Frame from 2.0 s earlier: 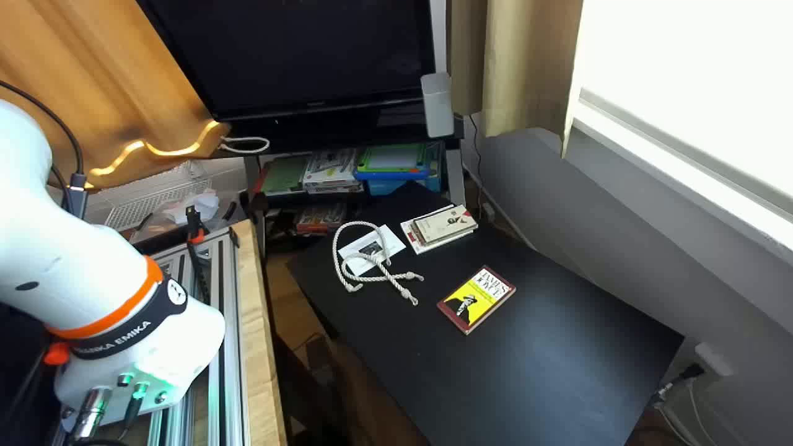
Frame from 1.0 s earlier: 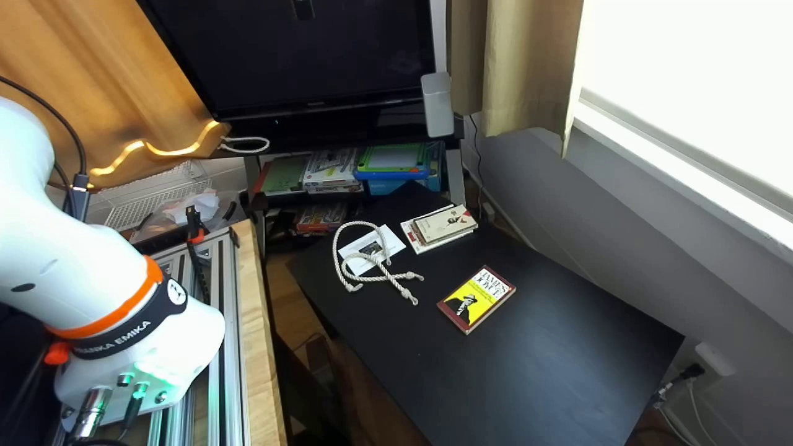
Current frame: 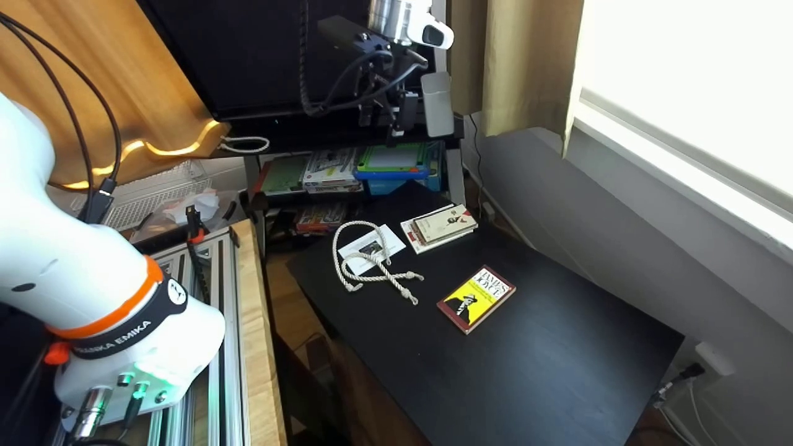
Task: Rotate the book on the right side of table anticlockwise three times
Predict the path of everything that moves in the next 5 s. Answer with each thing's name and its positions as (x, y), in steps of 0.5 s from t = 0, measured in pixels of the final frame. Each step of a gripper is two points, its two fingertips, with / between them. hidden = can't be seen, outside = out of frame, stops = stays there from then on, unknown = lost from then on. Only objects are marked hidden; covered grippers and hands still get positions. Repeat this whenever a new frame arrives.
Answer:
gripper: (391, 146)/(366, 126) (414, 182)/(388, 170) (414, 230)/(390, 218) (416, 234)/(392, 221) (421, 257)/(399, 238) (434, 275)/(412, 256) (446, 288)/(423, 272) (447, 290)/(424, 273) (453, 303)/(429, 286) (456, 306)/(432, 291) (464, 316)/(439, 304)

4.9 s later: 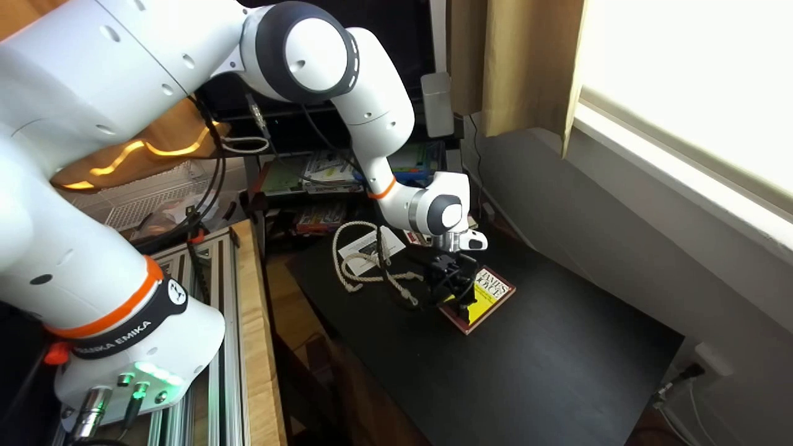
yellow James Joyce book: (476, 299) (483, 302) (494, 304) (505, 306) (511, 306) (512, 305) (512, 305) (512, 305) (512, 305) (511, 306) (497, 310)
gripper: (461, 314)/(436, 301) (475, 320)/(450, 308) (488, 328)/(463, 317) (508, 345)/(485, 332) (523, 347)/(501, 333) (525, 348)/(505, 334) (526, 328)/(507, 315) (522, 303)/(506, 282) (516, 302)/(500, 279) (512, 308)/(494, 283) (504, 314)/(481, 292)

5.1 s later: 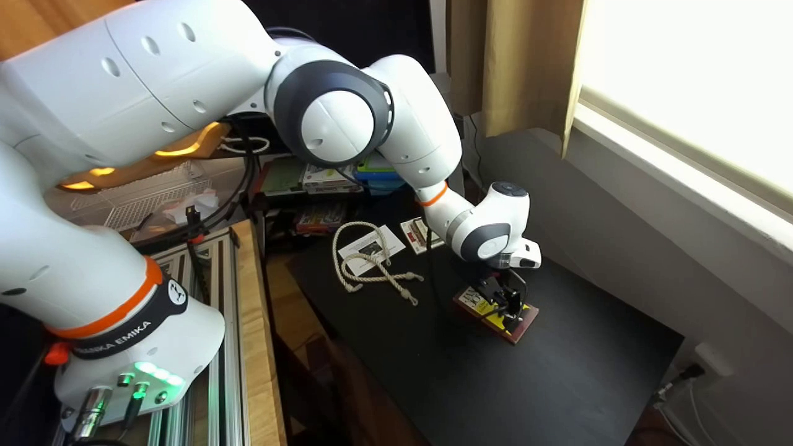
yellow James Joyce book: (496, 311) (486, 307) (483, 301) (482, 300) (482, 300) (482, 300) (482, 300) (482, 300) (482, 300) (480, 297) (477, 294)
gripper: (502, 315)/(478, 293) (494, 314)/(464, 300) (493, 305)/(460, 298) (500, 294)/(466, 290) (507, 300)/(475, 288) (508, 312)/(482, 289) (509, 313)/(494, 284) (514, 313)/(507, 282) (515, 314)/(510, 282) (509, 307)/(500, 278) (505, 290)/(489, 266)

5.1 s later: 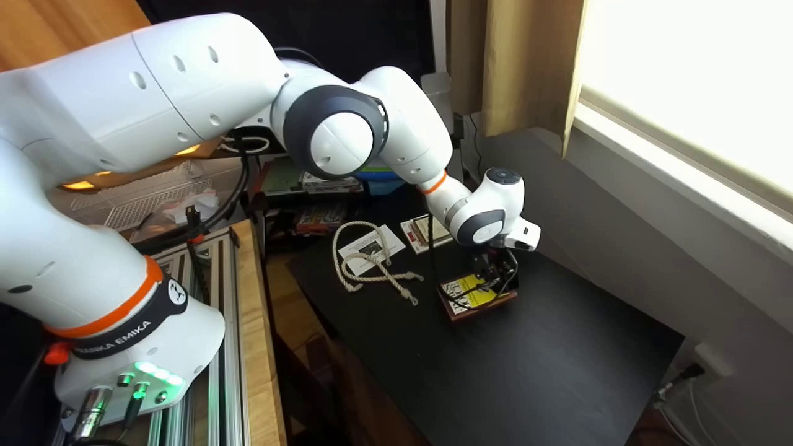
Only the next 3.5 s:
gripper: (505, 288)/(489, 265) (502, 276)/(481, 256) (497, 272)/(475, 254) (499, 268)/(476, 250) (500, 260)/(476, 243) (481, 258)/(457, 240) (466, 260)/(441, 240) (472, 258)/(445, 240)

